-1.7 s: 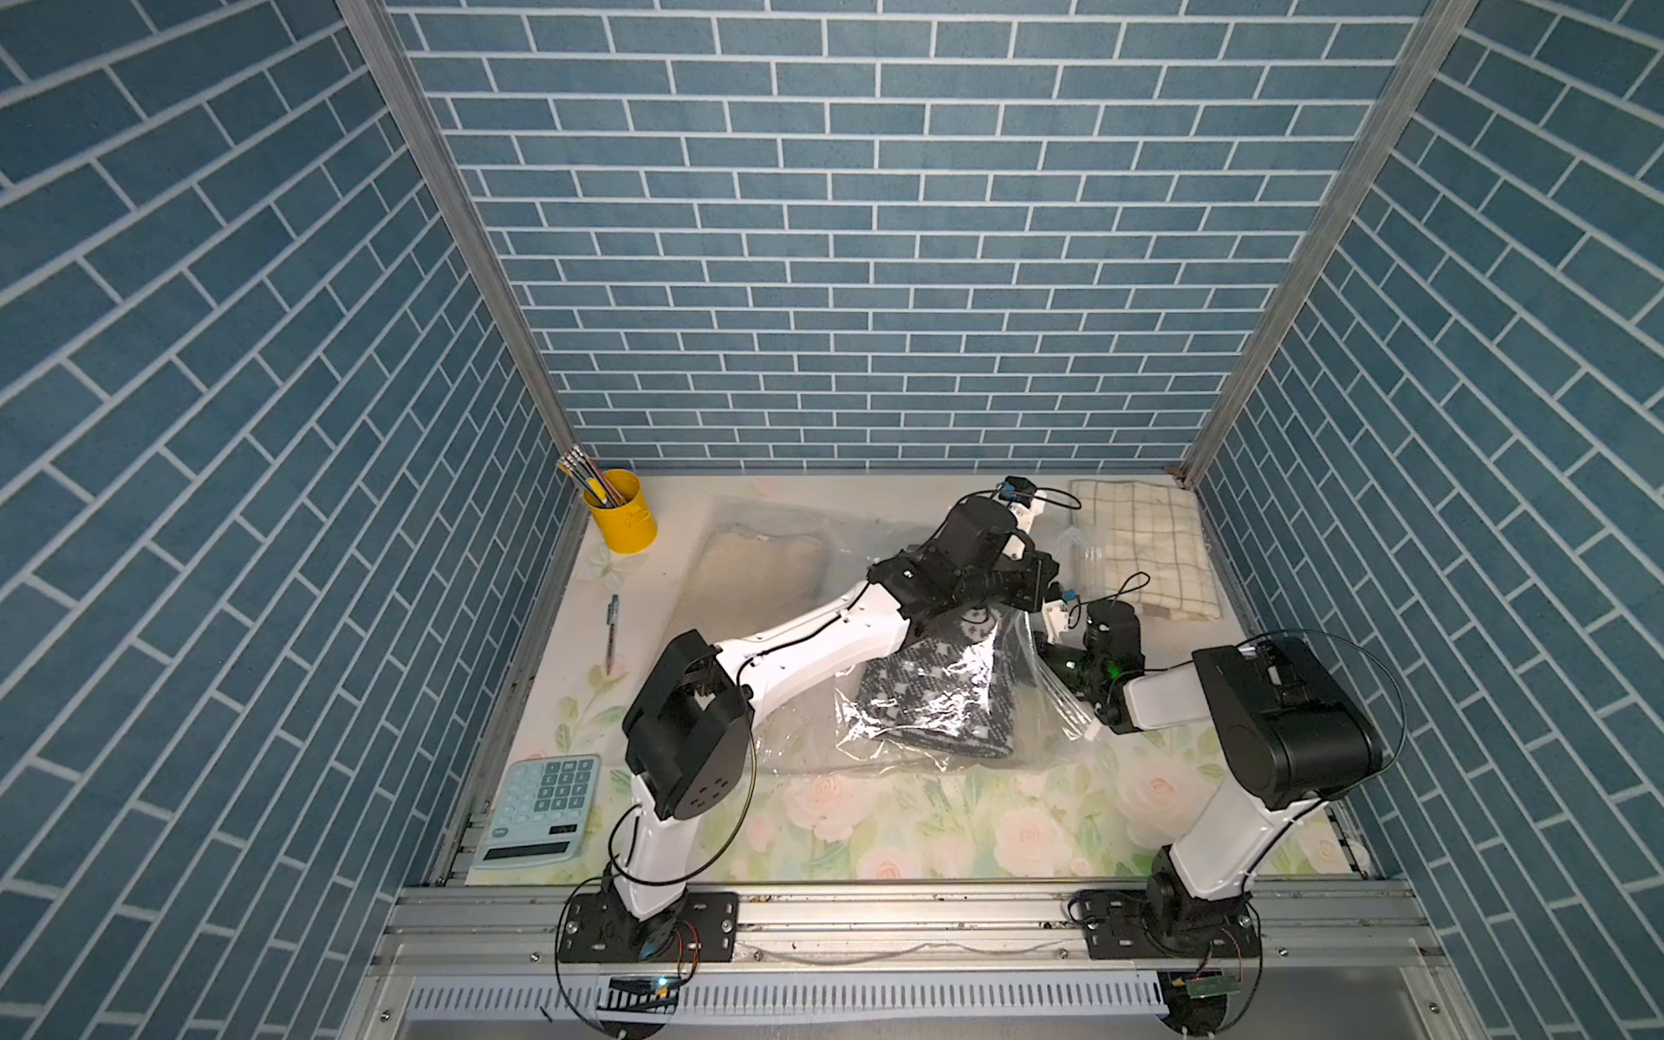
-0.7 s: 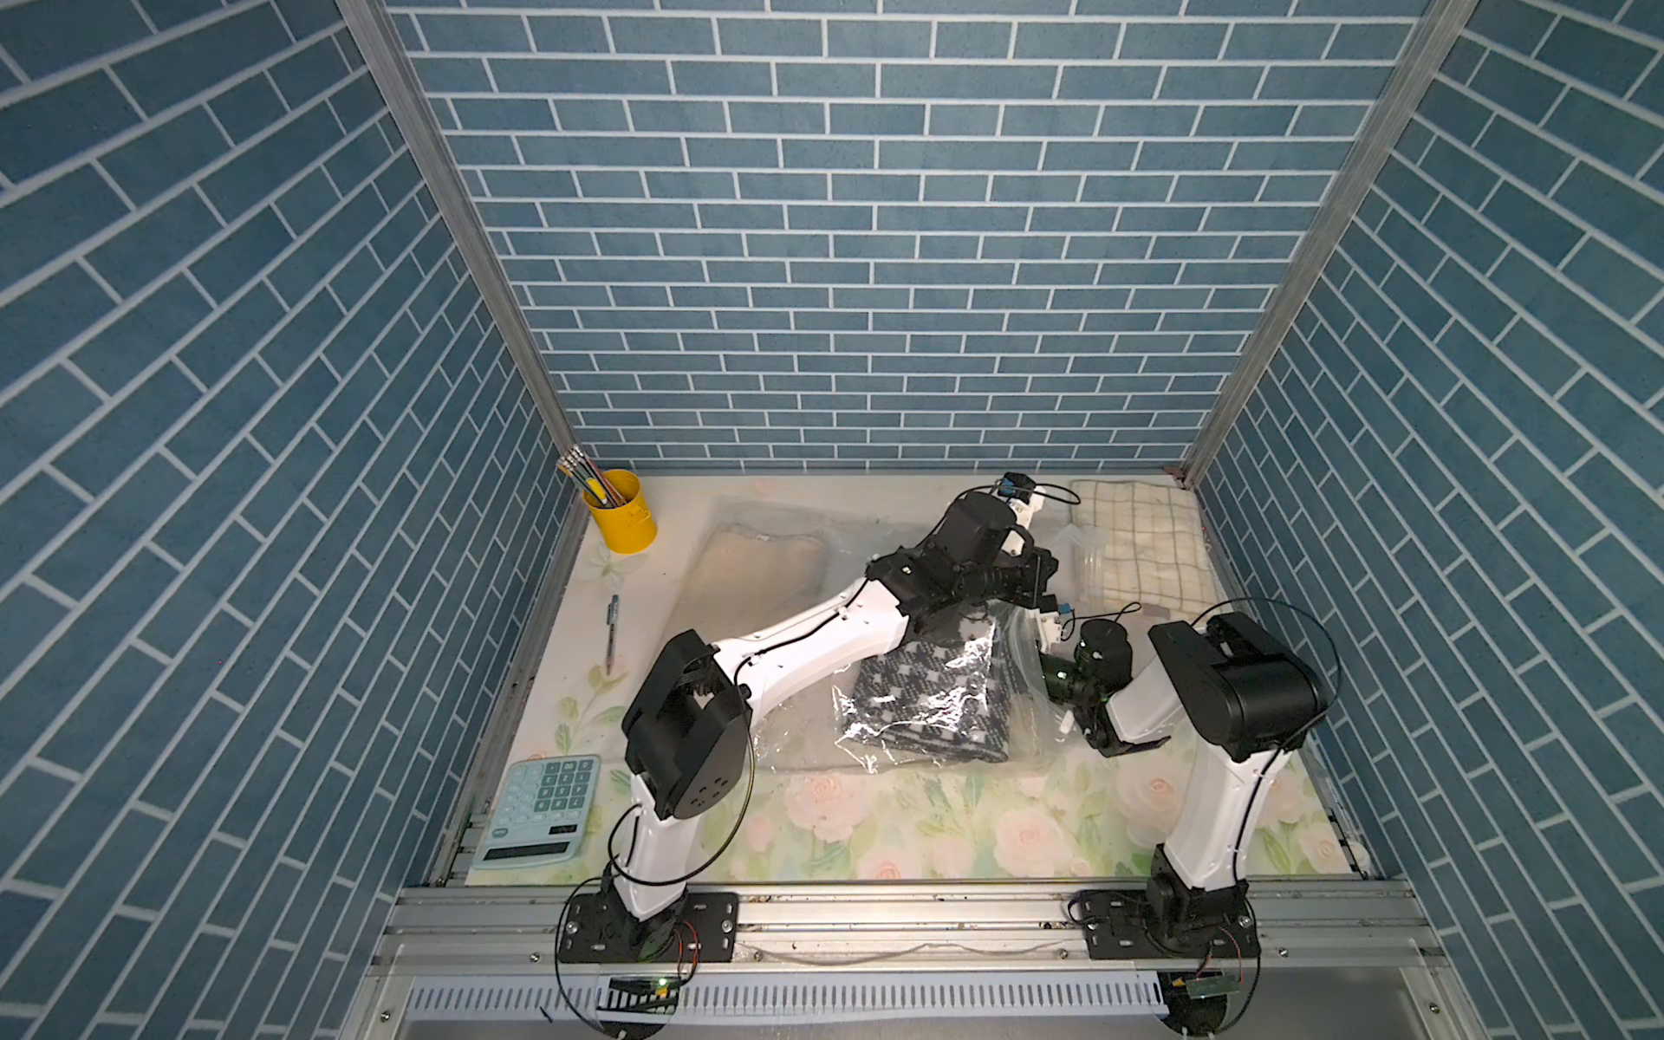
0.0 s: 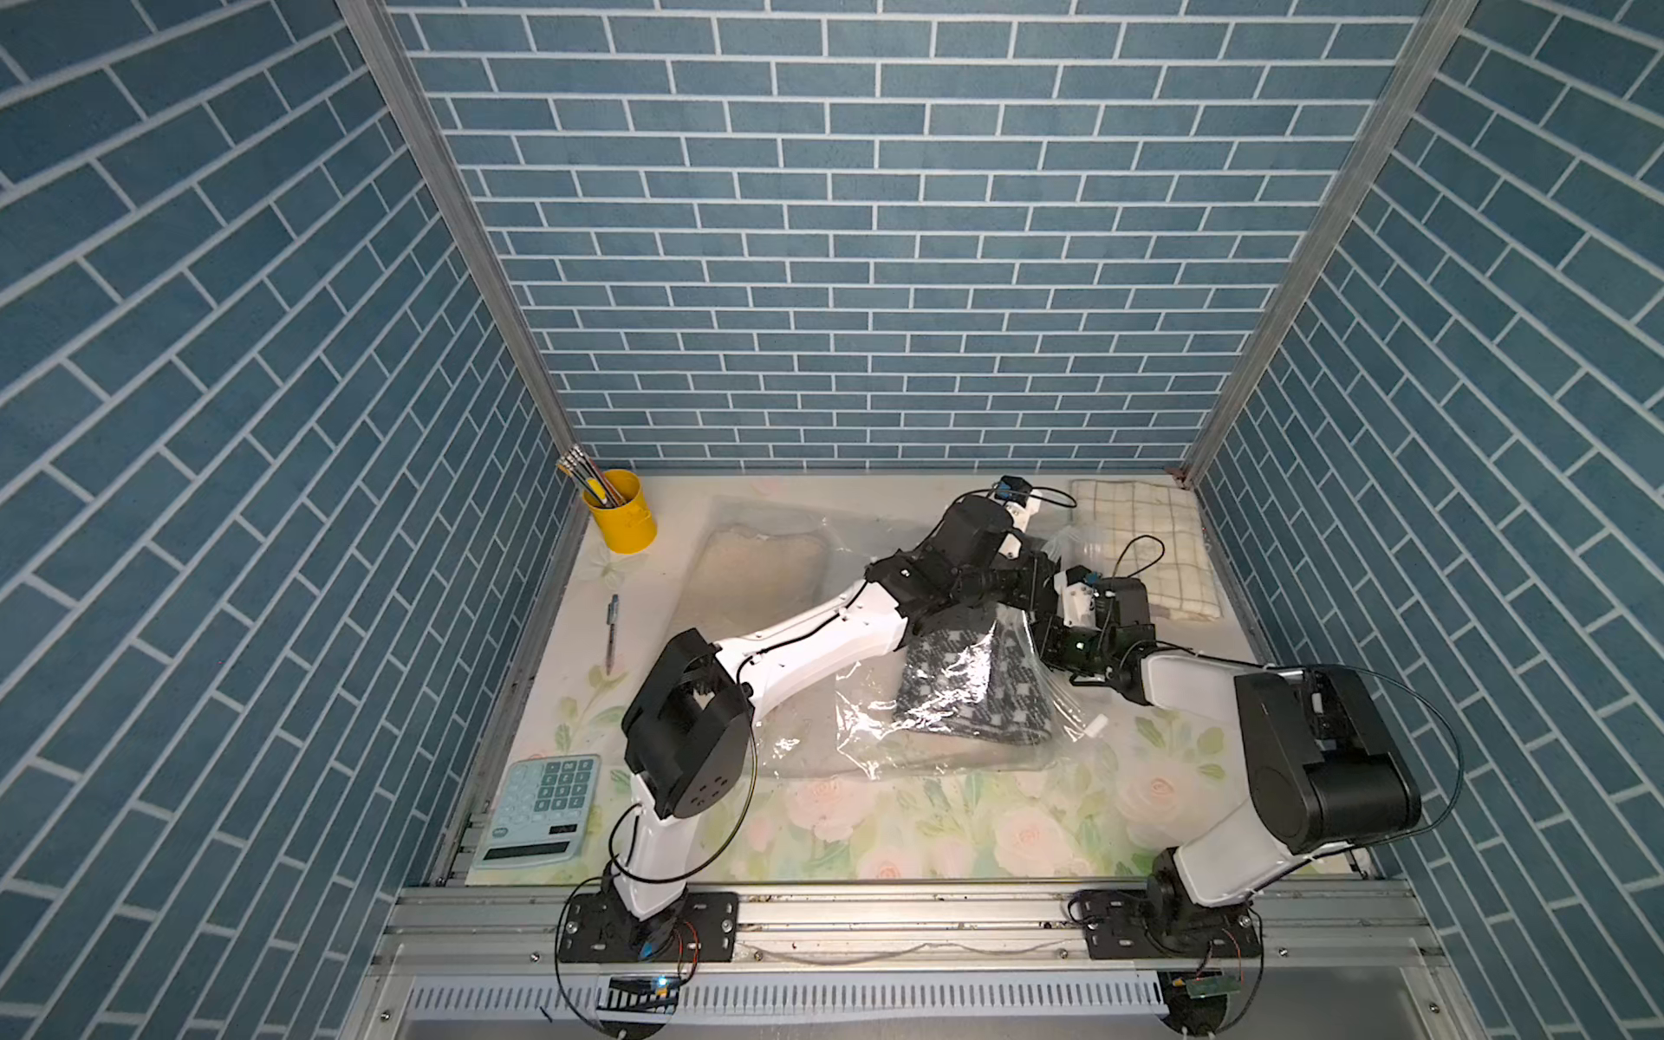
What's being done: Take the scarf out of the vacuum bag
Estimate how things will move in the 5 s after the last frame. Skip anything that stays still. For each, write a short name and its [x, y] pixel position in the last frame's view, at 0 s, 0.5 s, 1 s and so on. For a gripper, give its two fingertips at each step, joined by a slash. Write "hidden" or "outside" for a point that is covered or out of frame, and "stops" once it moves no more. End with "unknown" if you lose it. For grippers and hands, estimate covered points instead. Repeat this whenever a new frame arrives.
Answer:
black and white patterned scarf: [983, 655] [1011, 649] [1022, 646] [997, 650] [973, 653] [986, 647] [1012, 640] [1016, 642] [1043, 620] [1087, 598] [1126, 574]
robot's left gripper: [1051, 567]/[1052, 567] [1050, 569]/[1051, 569] [1046, 569]/[1047, 569] [1041, 566]/[1042, 566] [1001, 559]/[1003, 559] [965, 548]/[966, 548] stops
robot's right gripper: [1017, 635]/[1021, 636] [1050, 630]/[1054, 631] [1089, 623]/[1093, 625] [1064, 616]/[1068, 618] [1001, 626]/[1004, 627] [1009, 610]/[1012, 611] [1047, 618]/[1051, 620] [1040, 616]/[1043, 617] [1045, 592]/[1048, 592] [1109, 565]/[1113, 566] [1176, 555]/[1180, 558]

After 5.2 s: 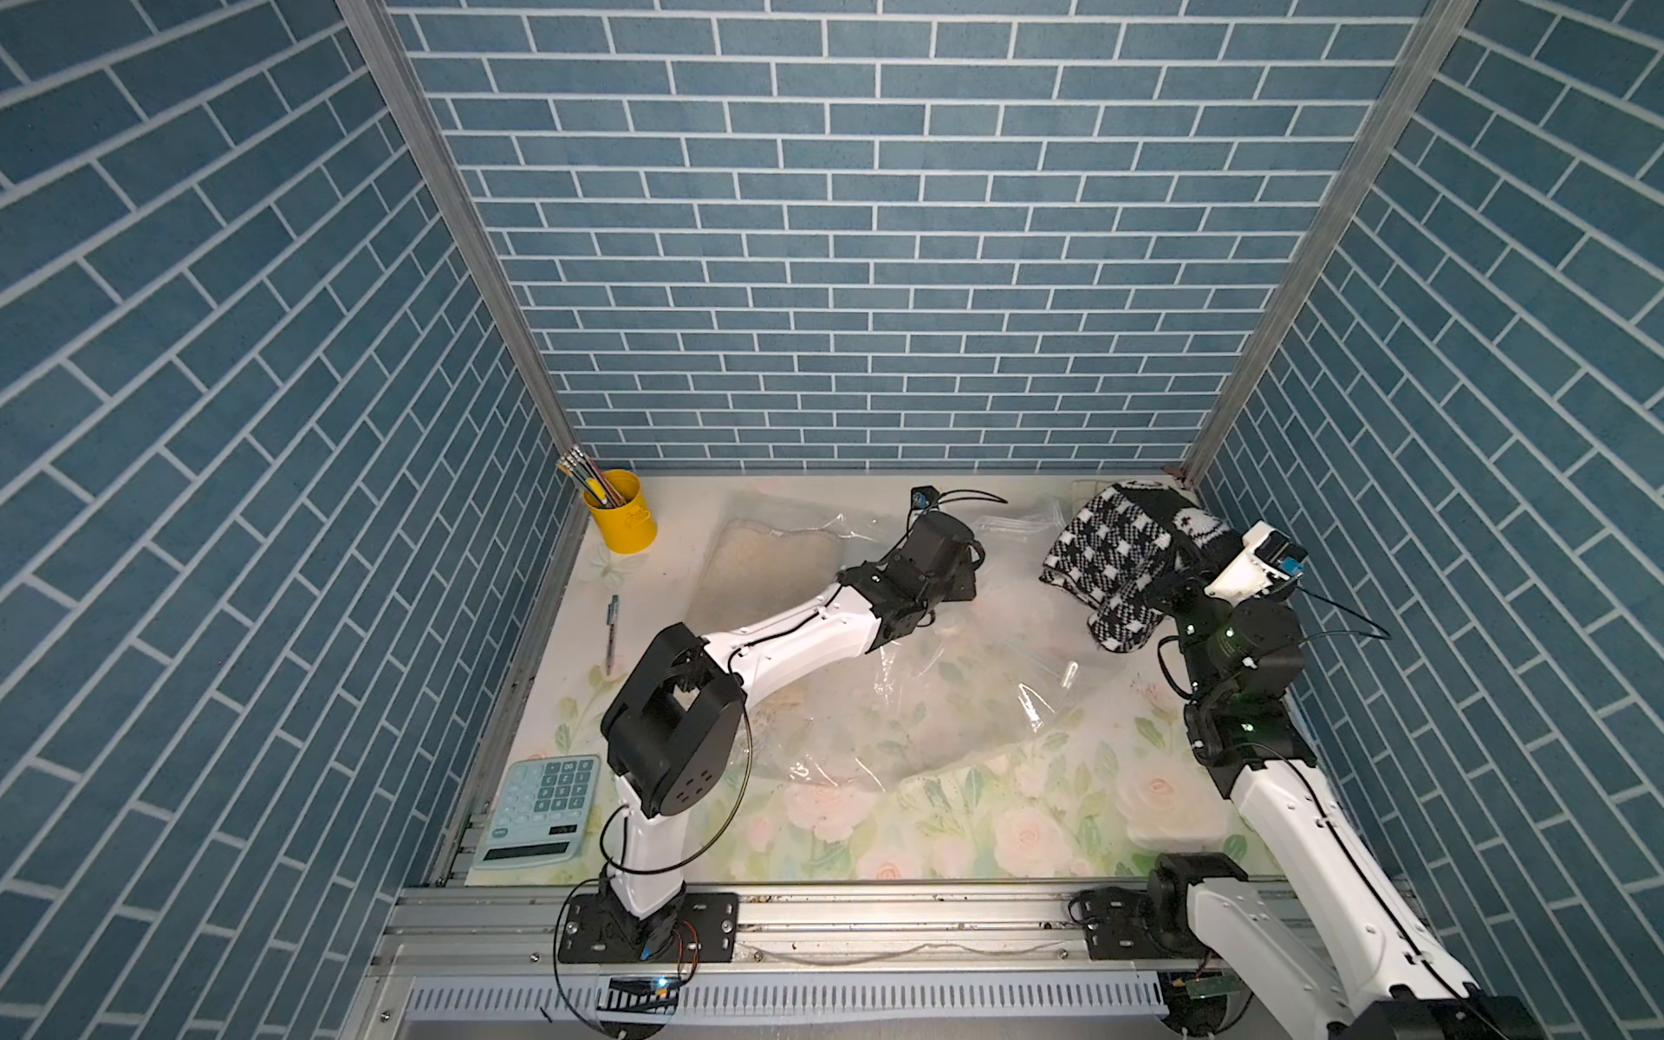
clear plastic vacuum bag: [884, 640] [884, 640] [886, 629] [882, 612] [883, 600] [889, 588] [898, 577] stops
black and white patterned scarf: [1141, 562] [1185, 564] [1204, 589] [1202, 608] [1203, 616] [1170, 639] [1114, 672] [1105, 683] [1093, 671] stops
robot's left gripper: [954, 560]/[955, 560] [950, 557]/[951, 557] [944, 538]/[945, 538] [935, 492]/[936, 492] [949, 473]/[951, 473] [962, 433]/[964, 432] [959, 427]/[961, 427] stops
robot's right gripper: [1182, 534]/[1187, 537] [1217, 532]/[1222, 535] [1212, 556]/[1218, 559] [1208, 574]/[1214, 577] [1250, 584]/[1256, 588] [1166, 633]/[1170, 636] [1110, 663]/[1114, 666] [1086, 675]/[1116, 702] [1070, 697]/[1093, 716] [1052, 681]/[1057, 684] [1090, 720]/[1091, 720]

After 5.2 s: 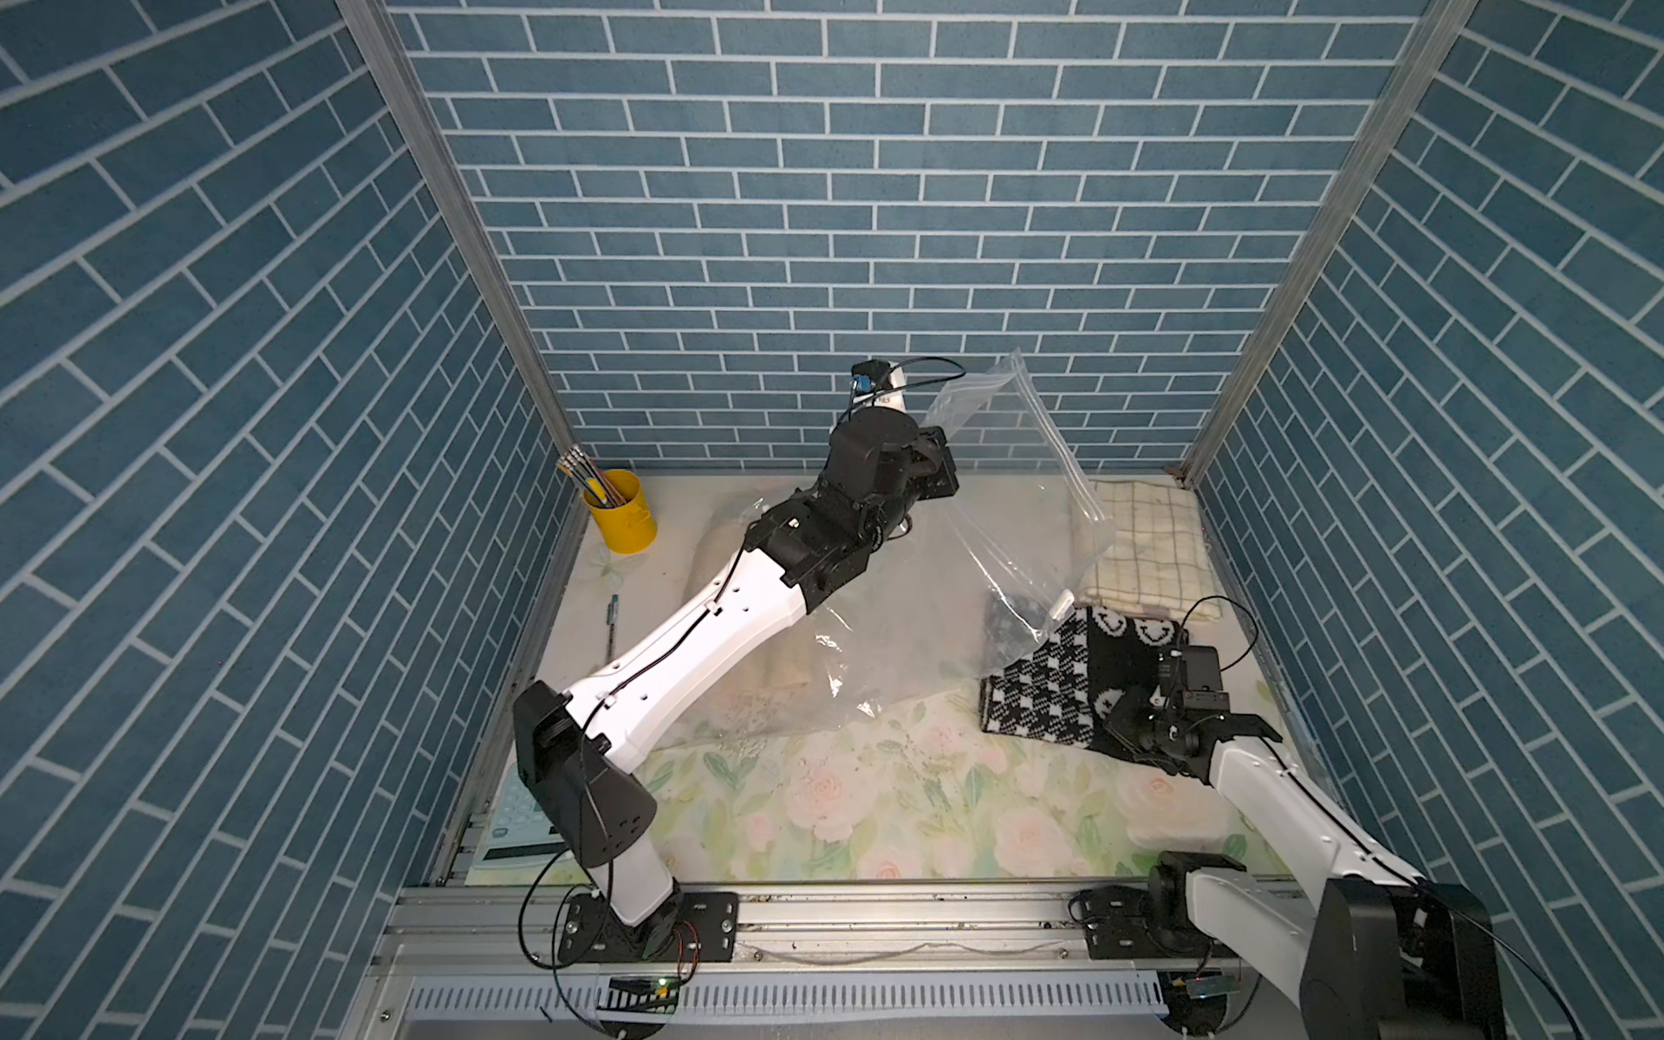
clear plastic vacuum bag: [894, 572] [894, 569] [894, 569] [898, 584] [903, 606] [905, 620] [907, 627] [907, 627] [937, 624] [967, 621] [971, 616]
beige folded scarf: [767, 621] [767, 621] [767, 621] [767, 621] [767, 621] [771, 621] [775, 621] [775, 621] [799, 625] [824, 629] [831, 628]
robot's left gripper: [938, 433]/[939, 432] [926, 430]/[928, 430] [932, 433]/[933, 433] [963, 458]/[964, 458] [1003, 500]/[1004, 499] [1022, 527]/[1023, 527] [1045, 541]/[1046, 541] [1052, 540]/[1053, 540] [1093, 501]/[1095, 501] [1096, 501]/[1098, 501] [1103, 479]/[1104, 480]
robot's right gripper: [1120, 726]/[1121, 727] [1123, 656]/[1125, 658] [1103, 668]/[1104, 668] [1104, 598]/[1109, 600] [1123, 577]/[1124, 578] [1074, 552]/[1076, 552] [1040, 551]/[1042, 551] [1005, 614]/[1005, 614] [935, 620]/[936, 620] [908, 625]/[923, 630] [865, 611]/[890, 627]

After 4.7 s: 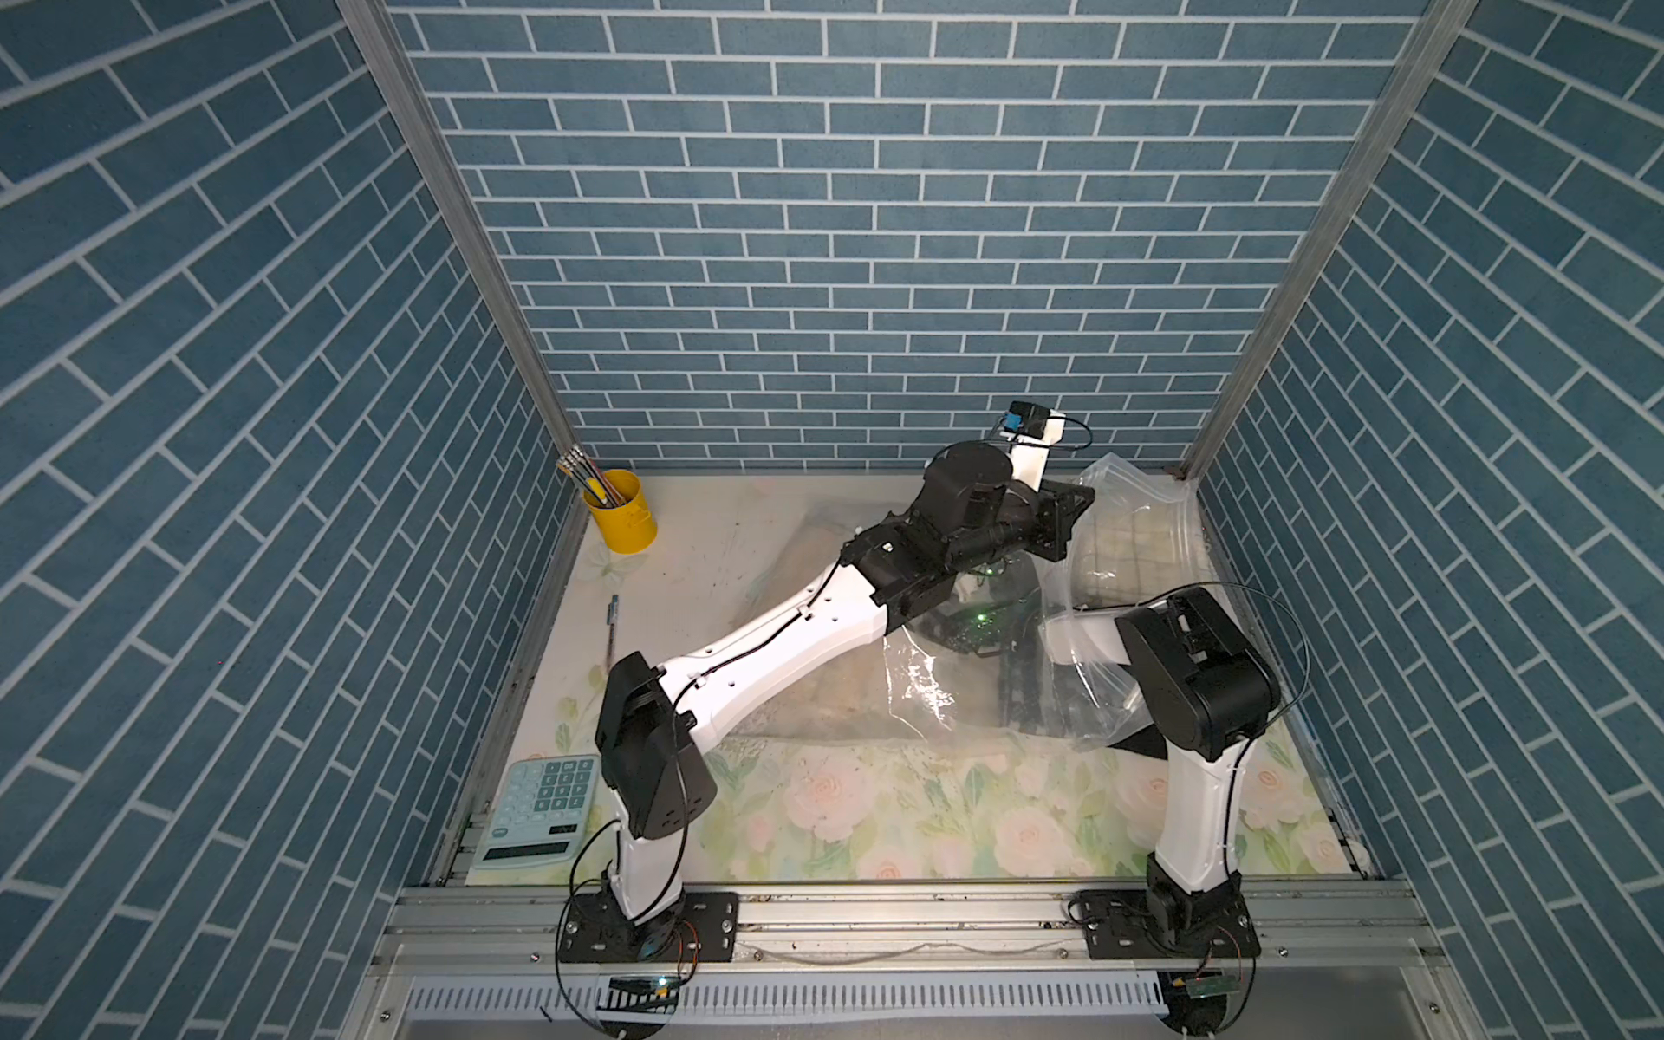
beige folded scarf: [827, 629] [834, 627] [837, 627] [837, 627] [837, 627] [835, 628] [832, 634] [835, 640] [844, 645] [856, 649] [870, 653]
robot's left gripper: [1093, 495]/[1094, 495] [1110, 473]/[1112, 473] [1108, 476]/[1110, 476] [1104, 477]/[1105, 478] [1091, 482]/[1092, 483] [1075, 485]/[1076, 485] [1040, 484]/[1042, 484] [1018, 480]/[1020, 480] [1012, 478]/[1014, 478] stops
robot's right gripper: [892, 619]/[915, 630] [846, 609]/[870, 626] [834, 598]/[848, 622] [829, 599]/[834, 617] [831, 608]/[832, 611] [829, 613]/[831, 616] [837, 634]/[840, 635] [848, 646]/[851, 646] [860, 636]/[863, 637] [900, 627]/[904, 627] [924, 621]/[928, 621]

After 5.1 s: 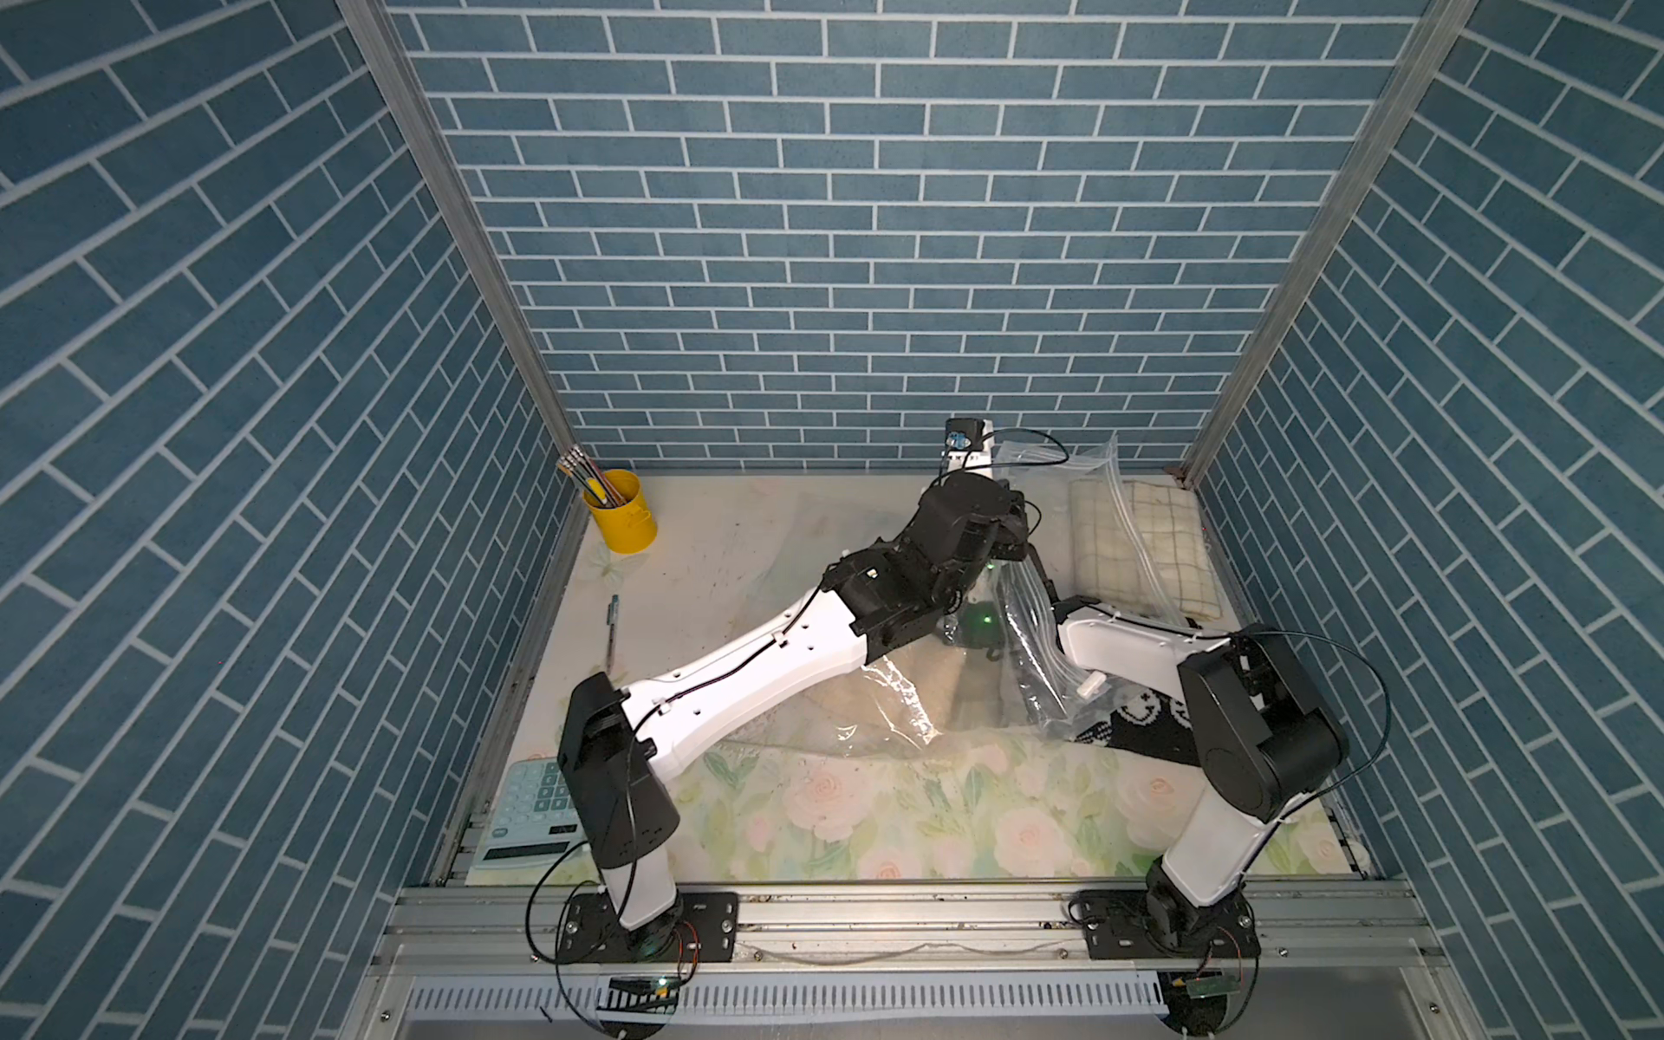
beige folded scarf: [874, 653] [868, 653] [863, 653] [868, 655] [897, 655] [913, 653] [928, 653] [942, 653] [956, 653] stops
robot's left gripper: [1004, 485]/[1005, 485] [983, 485]/[984, 485] [962, 484]/[964, 484] [953, 492]/[955, 492] [955, 495]/[957, 495] [962, 499]/[963, 499] [962, 499]/[963, 499] [961, 515]/[963, 515] [961, 522]/[962, 522] stops
robot's right gripper: [928, 624]/[932, 624] [911, 620]/[914, 620] [898, 614]/[902, 614] [910, 637]/[913, 637] [932, 617]/[935, 617] [945, 612]/[948, 613] [967, 601]/[971, 602] [981, 609]/[985, 609] [1005, 593]/[1009, 594] [1013, 601]/[1018, 601] [1006, 617]/[1011, 617]

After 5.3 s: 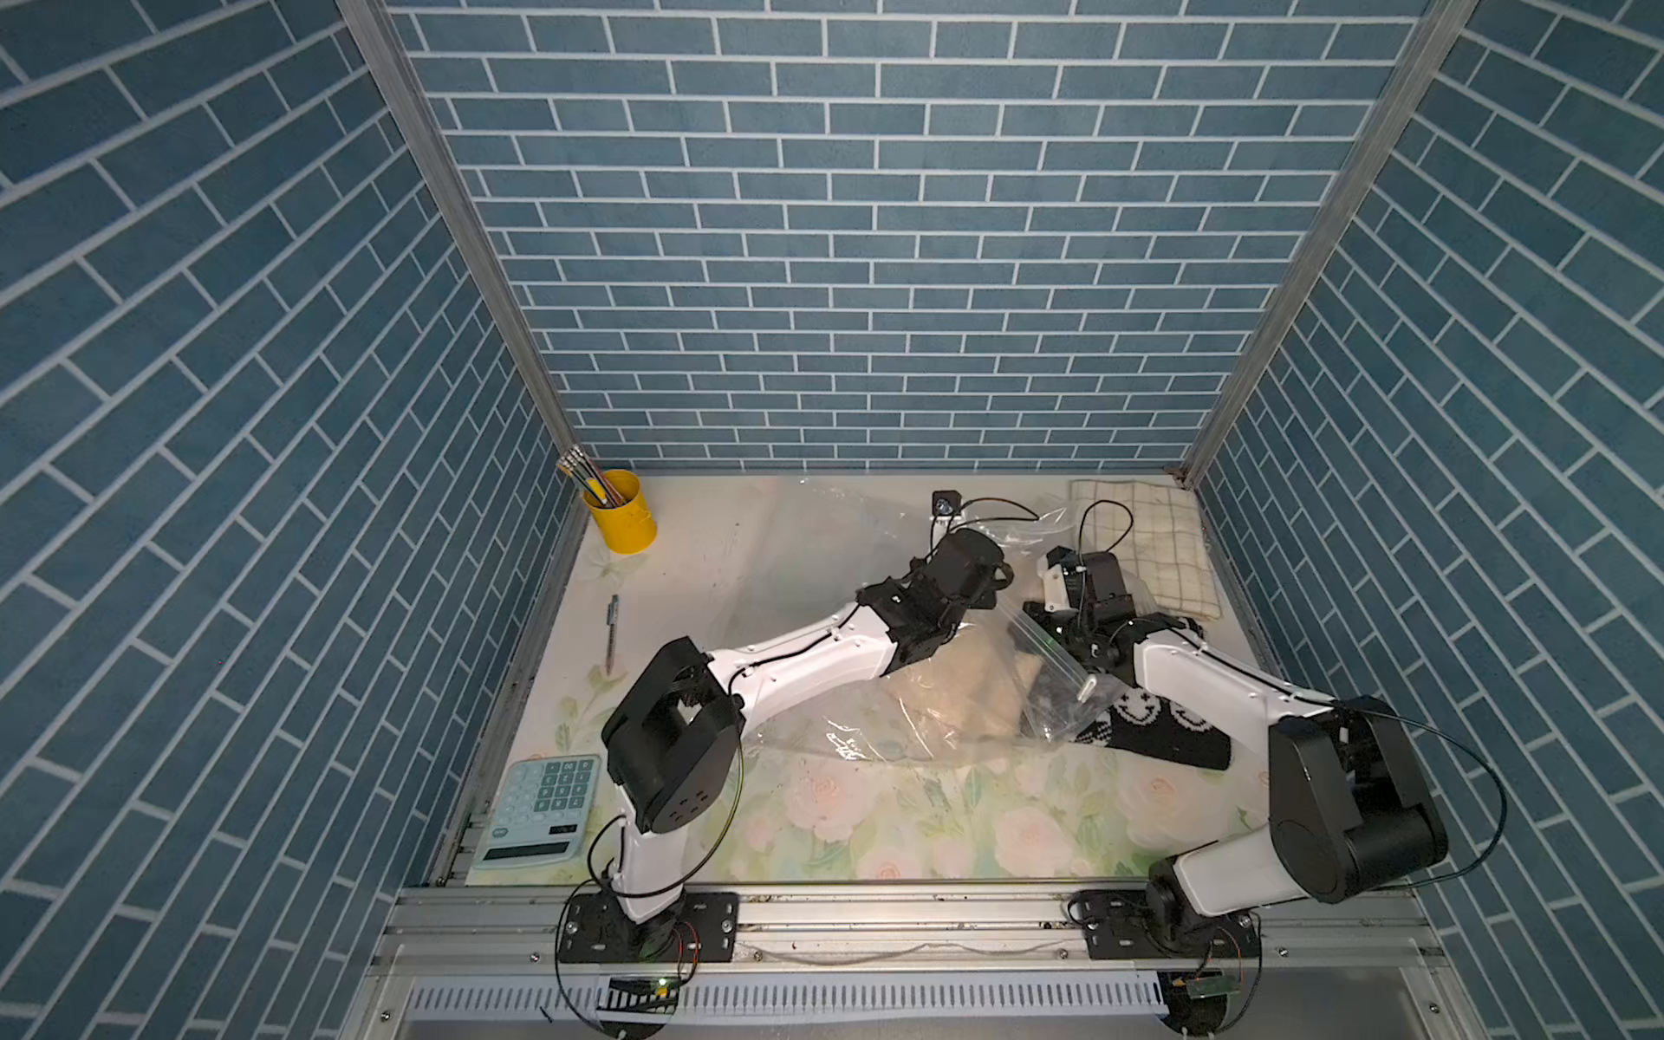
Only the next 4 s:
robot's left gripper: [968, 555]/[970, 555] [975, 580]/[976, 580] [969, 590]/[970, 590] [968, 591]/[969, 591] [965, 592]/[966, 592] [962, 585]/[963, 585] [974, 594]/[974, 594] [987, 613]/[988, 613] [988, 614]/[989, 615]
robot's right gripper: [1013, 627]/[1017, 628] [1023, 627]/[1034, 632] [1017, 609]/[1059, 629] [1012, 586]/[1043, 605] [1008, 604]/[1011, 605] [1034, 589]/[1037, 591] [1048, 618]/[1051, 619] [1020, 603]/[1047, 618] [1005, 608]/[1026, 620]

